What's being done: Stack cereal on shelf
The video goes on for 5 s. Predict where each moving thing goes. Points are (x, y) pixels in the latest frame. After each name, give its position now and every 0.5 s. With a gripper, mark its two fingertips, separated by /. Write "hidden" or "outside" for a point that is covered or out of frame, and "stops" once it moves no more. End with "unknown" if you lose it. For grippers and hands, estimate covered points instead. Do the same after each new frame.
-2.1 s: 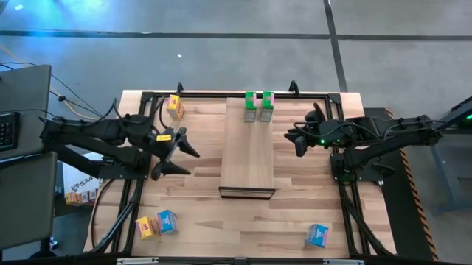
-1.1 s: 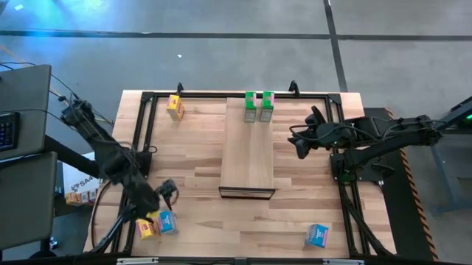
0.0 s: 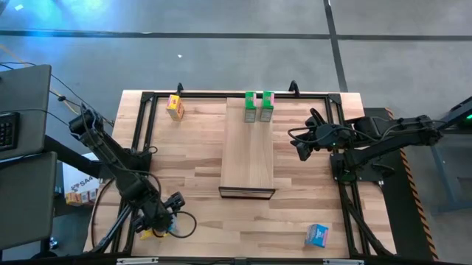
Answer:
blue cereal box: (167, 222) (171, 221) (173, 218) (189, 183) (226, 141) (245, 134) (245, 135) stops
robot's left gripper: (176, 216)/(160, 226) (179, 215)/(165, 225) (178, 211)/(172, 216) (178, 176)/(174, 182) (227, 126)/(227, 133) (240, 134)/(241, 140) (239, 129)/(241, 138) (240, 126)/(242, 138) (236, 116)/(237, 127) (224, 123)/(224, 124) (227, 126)/(227, 126)
robot's right gripper: (291, 142)/(295, 138) (291, 141)/(295, 137) (291, 141)/(295, 137) (291, 138)/(295, 135) (289, 135)/(293, 132) (281, 138)/(284, 133) (281, 139)/(284, 133) (280, 135)/(283, 130) (280, 133)/(282, 129) (259, 143)/(261, 142) (249, 144)/(249, 144)

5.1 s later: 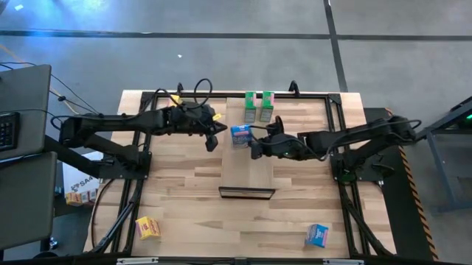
blue cereal box: (317, 236) (317, 236) (317, 236) (317, 236) (317, 236) (317, 236) (317, 236) (317, 236) hidden hidden (311, 226)
robot's left gripper: (227, 127)/(227, 127) (236, 136)/(236, 136) (238, 133)/(238, 133) (226, 125)/(226, 125) (215, 114)/(215, 114) (215, 116)/(215, 116) (216, 121)/(216, 121) stops
robot's right gripper: (249, 142)/(249, 142) (250, 136)/(250, 136) (252, 133)/(252, 133) (277, 139)/(277, 139) (313, 170)/(318, 167) (318, 187)/(330, 182) (312, 231)/(328, 230) (315, 236)/(333, 233) (309, 238)/(327, 235) (314, 234)/(325, 232) (321, 235)/(326, 233)

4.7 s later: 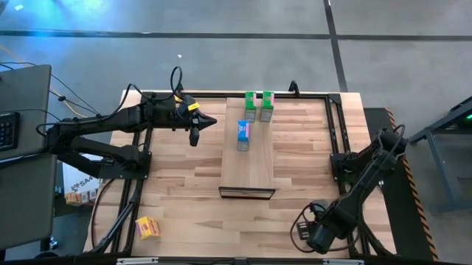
blue cereal box: hidden (303, 204) (278, 143) (270, 138) (268, 138) (265, 137) stops
robot's left gripper: (217, 121)/(217, 121) (217, 121)/(217, 121) (206, 117)/(206, 117) (205, 116)/(205, 116) (205, 116)/(205, 116) (205, 116)/(205, 116) (205, 117)/(205, 117) (205, 116)/(205, 116) stops
robot's right gripper: (316, 234)/(323, 233) (305, 193)/(309, 192) (280, 137)/(285, 137) (270, 137)/(275, 136) (268, 138)/(274, 137) (264, 138)/(276, 136) (264, 136)/(277, 133) (276, 132)/(286, 129) (293, 140)/(293, 140) (278, 127)/(278, 127) (271, 131)/(271, 131)

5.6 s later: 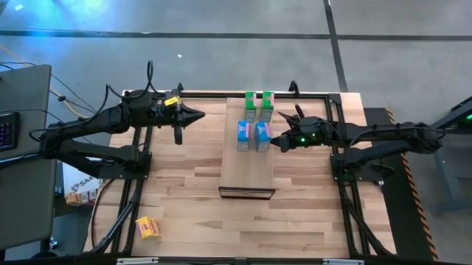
yellow cereal box: (176, 108) (176, 108) (176, 108) (176, 108) (176, 108) (176, 108) (176, 108) (176, 107) (175, 106) (178, 116) (201, 146)
robot's left gripper: (205, 114)/(205, 114) (197, 116)/(197, 116) (181, 108)/(185, 114) (165, 100)/(177, 106) (162, 98)/(175, 100) (167, 104)/(179, 105) (169, 104)/(181, 105) (170, 105)/(181, 106) (169, 102)/(176, 103) (173, 113)/(179, 116) (198, 139)/(200, 146)
robot's right gripper: (269, 141)/(269, 141) (270, 144)/(270, 144) (281, 131)/(281, 131) stops

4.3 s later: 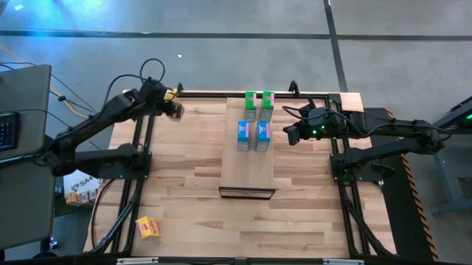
yellow cereal box: (173, 106) (186, 132) (223, 166) (230, 166) (237, 165) stops
robot's left gripper: (169, 105)/(175, 106) (185, 127)/(188, 133) (224, 159)/(223, 169) (239, 168)/(236, 177) (241, 161)/(238, 172) (242, 157)/(238, 172) (234, 151)/(231, 167) (226, 181)/(227, 181) (231, 174)/(231, 174) (230, 169)/(230, 169) (230, 162)/(230, 162)

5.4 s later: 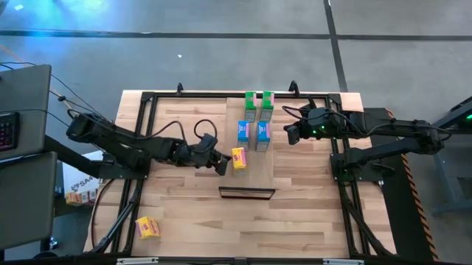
robot's left gripper: (231, 158)/(231, 158) (231, 152)/(231, 152) (227, 159)/(227, 159) (231, 158)/(231, 158) (231, 158)/(231, 158) (232, 154)/(232, 154) (228, 145)/(228, 145) (201, 144)/(201, 144) (195, 144)/(195, 144) (196, 142)/(196, 144) (185, 174)/(180, 186)

